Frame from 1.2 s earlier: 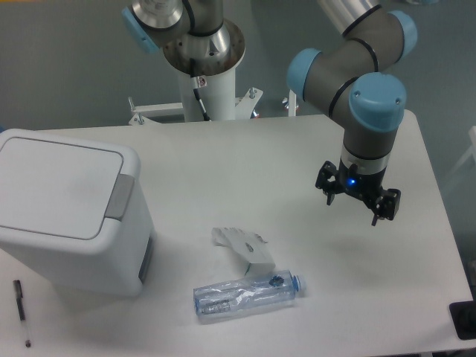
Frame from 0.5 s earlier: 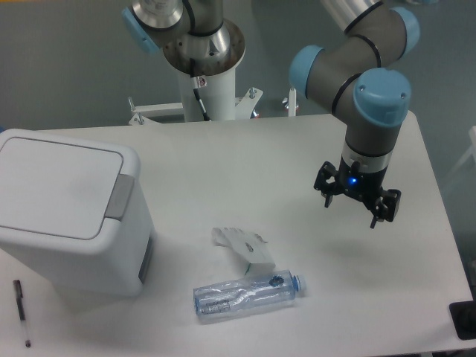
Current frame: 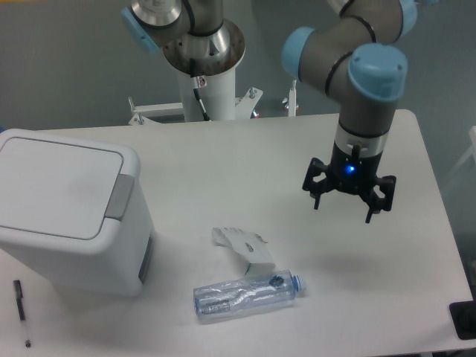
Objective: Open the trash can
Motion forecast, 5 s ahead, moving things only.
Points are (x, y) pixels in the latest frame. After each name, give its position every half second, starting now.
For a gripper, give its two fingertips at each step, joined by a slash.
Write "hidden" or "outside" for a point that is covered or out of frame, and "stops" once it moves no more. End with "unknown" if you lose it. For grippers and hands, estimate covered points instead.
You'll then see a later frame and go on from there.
white trash can lid: (57, 187) (57, 187) (57, 187) (57, 187) (57, 187) (52, 183) (40, 173) (17, 162) (7, 158) stops
gripper: (367, 218)/(321, 205) (336, 223)/(283, 218) (302, 220)/(246, 213) (231, 211)/(173, 199) (194, 206)/(138, 192) (185, 212)/(130, 198) (182, 219)/(127, 204) (181, 219)/(126, 204) (210, 224)/(153, 212) (311, 230)/(259, 223) (341, 230)/(294, 220)

